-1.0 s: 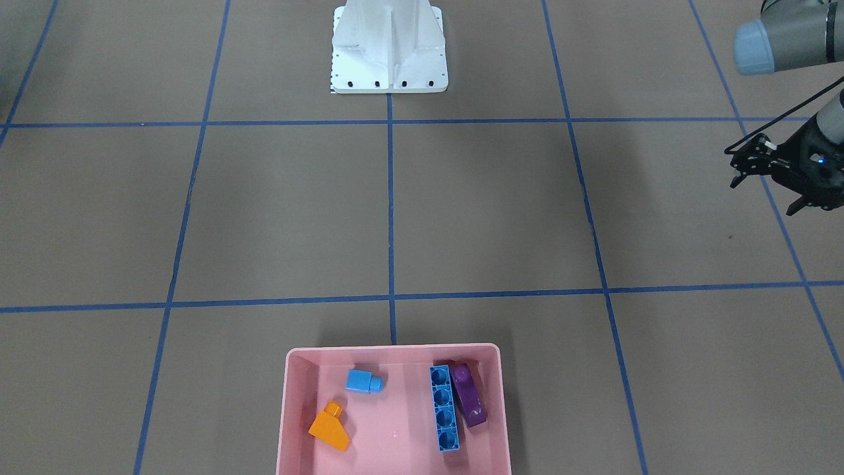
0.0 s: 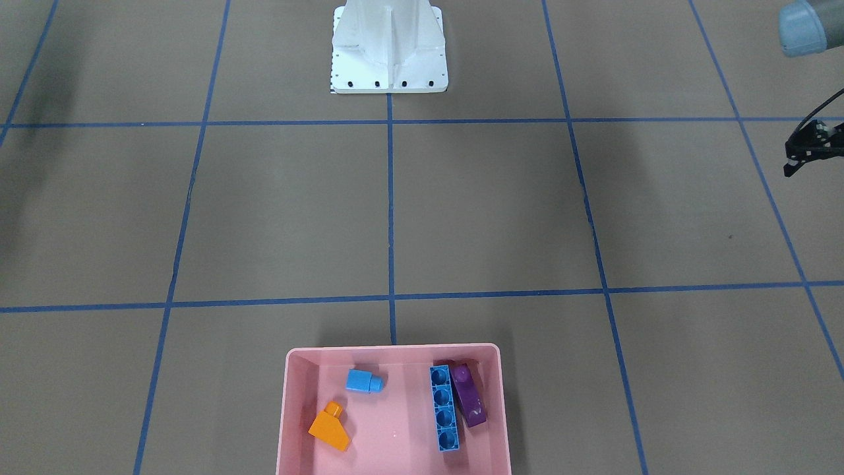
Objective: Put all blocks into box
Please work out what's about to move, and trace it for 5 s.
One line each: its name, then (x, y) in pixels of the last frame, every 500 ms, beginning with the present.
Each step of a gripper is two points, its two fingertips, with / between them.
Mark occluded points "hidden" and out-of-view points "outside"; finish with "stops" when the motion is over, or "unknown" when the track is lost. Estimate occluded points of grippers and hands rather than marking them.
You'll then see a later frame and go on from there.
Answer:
green block: hidden hidden (36, 214) (148, 271) (249, 320) (340, 360) (406, 393) (407, 407) (407, 422) stops
robot's left gripper: (843, 185)/(786, 174) outside outside outside outside outside stops
robot's right gripper: outside outside (20, 205)/outside (143, 259)/(113, 265) (266, 310)/(237, 315) (354, 376)/(327, 379) (424, 393)/(400, 394) (435, 389)/(388, 391) (358, 350)/(283, 356) (156, 293)/(83, 305) outside

